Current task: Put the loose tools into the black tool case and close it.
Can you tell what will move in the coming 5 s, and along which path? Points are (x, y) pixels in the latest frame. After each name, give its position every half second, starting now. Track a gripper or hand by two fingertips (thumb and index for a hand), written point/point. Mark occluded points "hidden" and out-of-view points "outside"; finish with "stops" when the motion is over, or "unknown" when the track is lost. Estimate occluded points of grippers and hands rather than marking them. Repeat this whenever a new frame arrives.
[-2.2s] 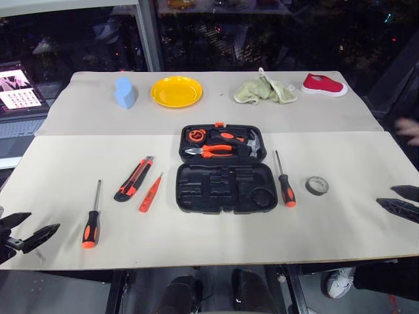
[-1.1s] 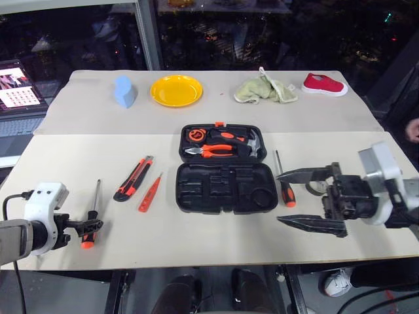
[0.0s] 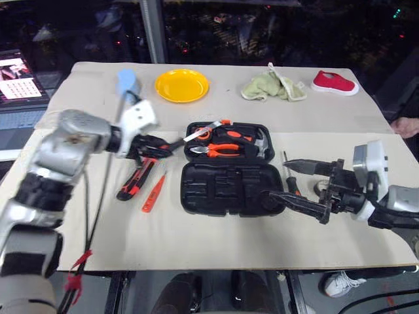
black and orange screwdriver: (178, 143) (206, 159) (212, 167) (213, 169) (215, 169) (216, 169) (216, 170) (217, 170) (215, 170) (212, 170) (211, 170)
roll of electrical tape: (325, 189) (323, 188) (323, 187) (323, 186) (324, 187) (325, 188) (325, 188) (325, 188) (322, 187) (316, 185) (317, 185)
left gripper: (170, 145)/(172, 154) (198, 158)/(195, 167) (203, 162)/(199, 172) (210, 149)/(206, 167) (218, 157)/(216, 167) (221, 167)/(219, 170) (221, 165)/(219, 168) (222, 164)/(220, 167) (204, 165)/(202, 179) (179, 170)/(178, 201) (187, 172)/(189, 203)
right gripper: (282, 164)/(268, 194) (303, 161)/(283, 187) (318, 161)/(294, 183) (319, 162)/(295, 184) (318, 165)/(294, 186) (316, 166)/(293, 187) (315, 167)/(291, 187) (315, 170)/(291, 190) (354, 193)/(325, 206) (375, 206)/(344, 212) (313, 185)/(287, 190)
person's hand: (392, 124)/(395, 133) (389, 115)/(391, 124) (387, 104)/(386, 112) (385, 102)/(386, 111) (387, 104)/(387, 113) (388, 105)/(388, 114) (388, 105)/(388, 114) (387, 105)/(387, 114) (382, 105)/(382, 114) (375, 104)/(376, 113) (377, 103)/(377, 112)

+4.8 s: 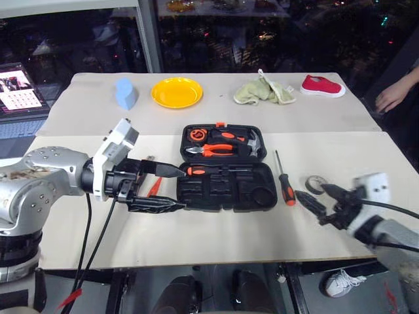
black and orange screwdriver: (285, 183) (285, 183) (284, 182) (268, 178) (245, 173) (238, 175) (234, 176) (234, 176) (234, 176) stops
orange voltage tester pen: (152, 194) (152, 194) (151, 194) (150, 195) (148, 195) (146, 196) stops
orange and black utility knife: (135, 179) (135, 179) (134, 180) (133, 180) (132, 180) (130, 181) stops
left gripper: (187, 174)/(187, 205) (188, 169)/(191, 200) (191, 164)/(192, 197) (181, 170)/(184, 202) (170, 179)/(172, 211) (164, 180)/(169, 212) (166, 177)/(170, 209) (168, 176)/(172, 208) (168, 175)/(172, 208) (168, 175)/(172, 207) (174, 174)/(177, 206)
right gripper: (321, 185)/(295, 191) (301, 186)/(276, 190) (299, 192)/(282, 193) (282, 181)/(273, 187) (260, 167)/(257, 181) (249, 167)/(249, 181) (247, 160)/(248, 187) (232, 156)/(230, 166) (224, 170)/(224, 173) (221, 171)/(221, 174) (219, 173)/(219, 176)
person's hand: (376, 103)/(376, 112) (378, 103)/(378, 112) (376, 102)/(376, 111) (375, 100)/(376, 109) (373, 99)/(375, 107) (374, 96)/(375, 104) (371, 96)/(372, 104) (372, 96)/(373, 105) (369, 96)/(371, 104) (366, 96)/(367, 105) (363, 99)/(364, 107)

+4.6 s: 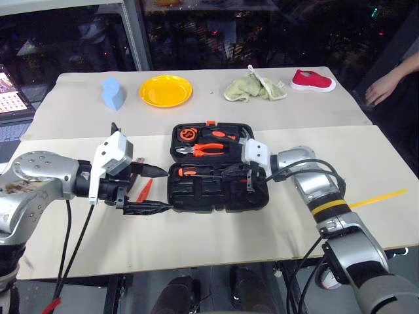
left gripper: (170, 175)/(174, 207) (175, 173)/(178, 205) (180, 172)/(182, 204) (180, 171)/(182, 201) (176, 170)/(181, 199) (173, 168)/(179, 197) (174, 168)/(179, 197) (174, 163)/(181, 191) (80, 207)/(101, 225) (131, 187)/(151, 201) (136, 192)/(155, 202)
right gripper: (221, 171)/(221, 175) (219, 173)/(219, 176) (217, 174)/(218, 178) (218, 174)/(219, 178) (218, 174)/(218, 177) (217, 173)/(218, 176) (218, 174)/(219, 177) (239, 137)/(240, 140) (253, 156)/(247, 189) (247, 168)/(238, 201) (247, 167)/(234, 197)
person's hand: (366, 96)/(367, 105) (363, 99)/(364, 108) (359, 102)/(361, 111) (363, 103)/(364, 111) (366, 101)/(368, 110) (369, 100)/(371, 109) (365, 99)/(367, 108) (377, 99)/(378, 108) (375, 103)/(376, 113) (369, 99)/(370, 107) (369, 99)/(370, 107)

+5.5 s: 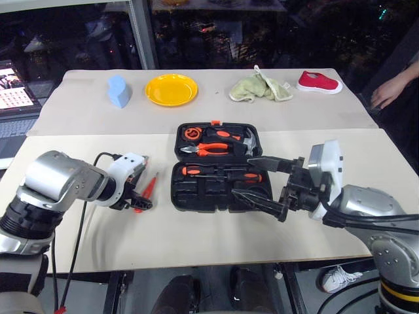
orange voltage tester pen: (147, 195) (151, 190) (156, 168) (176, 173) (197, 178) (209, 181) (206, 181) stops
left gripper: (136, 196)/(152, 205) (142, 193)/(152, 198) (145, 171)/(152, 176) (165, 173)/(169, 179) (185, 175)/(185, 181) (197, 175)/(195, 185) (196, 170)/(195, 190) (202, 168)/(200, 172) (209, 172)/(208, 175) (207, 174)/(206, 177) (205, 176)/(203, 180)
right gripper: (246, 160)/(231, 190) (251, 161)/(236, 191) (256, 164)/(241, 194) (262, 165)/(245, 194) (268, 167)/(248, 195) (271, 168)/(251, 195) (273, 167)/(252, 193) (275, 168)/(254, 194) (280, 167)/(259, 192) (280, 166)/(259, 190) (280, 164)/(259, 188)
person's hand: (371, 100)/(372, 109) (375, 113)/(378, 122) (378, 124)/(383, 134) (383, 127)/(387, 137) (389, 131)/(391, 141) (389, 133)/(393, 143) (385, 129)/(392, 140) (388, 131)/(394, 142) (393, 136)/(397, 147) stops

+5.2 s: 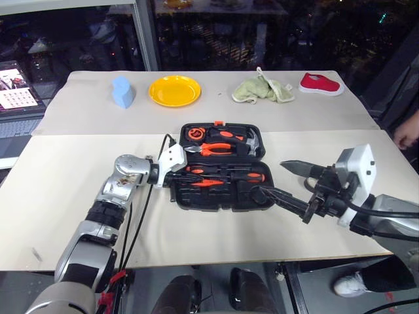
orange and black utility knife: (132, 179) (131, 180) (129, 181) (130, 180) (135, 162) (140, 140) (184, 165) (213, 195) (216, 198) stops
left gripper: (204, 177)/(202, 181) (182, 164)/(184, 172) (126, 168)/(138, 187) (119, 176)/(135, 190) (124, 162)/(136, 174) (132, 142)/(138, 154) (171, 161)/(171, 175) (198, 185)/(195, 203) (201, 190)/(199, 205) (201, 184)/(199, 206) (210, 187)/(209, 203)
right gripper: (280, 164)/(259, 187) (276, 157)/(256, 182) (257, 155)/(244, 184) (241, 168)/(231, 198) (243, 169)/(232, 198) (250, 168)/(237, 195) (263, 171)/(247, 198) (284, 169)/(263, 191) (289, 171)/(268, 194) (285, 179)/(264, 203) (279, 183)/(260, 208)
person's hand: (395, 134)/(395, 145) outside outside outside outside outside (416, 158)/(416, 165) stops

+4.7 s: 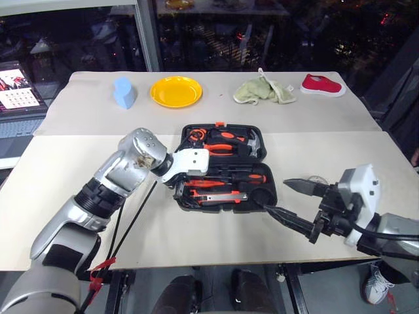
roll of electrical tape: (317, 185) (319, 186) (321, 187) (319, 187) (321, 188) (324, 188) (312, 182) (321, 186) (318, 188) (285, 180) (263, 194)
left gripper: (200, 181)/(198, 207) (217, 191)/(215, 200) (220, 190)/(219, 194) (219, 192)/(218, 195) (220, 192)/(219, 195) (204, 165)/(204, 184) (213, 158)/(209, 188) (197, 175)/(193, 207) (197, 173)/(194, 207) (200, 173)/(198, 207) (204, 171)/(200, 205)
right gripper: (283, 182)/(263, 206) (276, 183)/(258, 209) (275, 184)/(256, 209) (271, 184)/(254, 211) (272, 186)/(255, 214) (321, 194)/(297, 207) (393, 197)/(365, 211) (326, 183)/(310, 201) (315, 185)/(306, 193) (281, 181)/(275, 186) (259, 196)/(253, 203)
person's hand: (412, 158)/(414, 166) (415, 160)/(416, 167) outside (414, 163)/(416, 169) (416, 165)/(417, 170) outside (401, 153)/(405, 160) (412, 154)/(414, 162) (400, 143)/(407, 154) (392, 135)/(397, 144) (412, 142)/(415, 152)

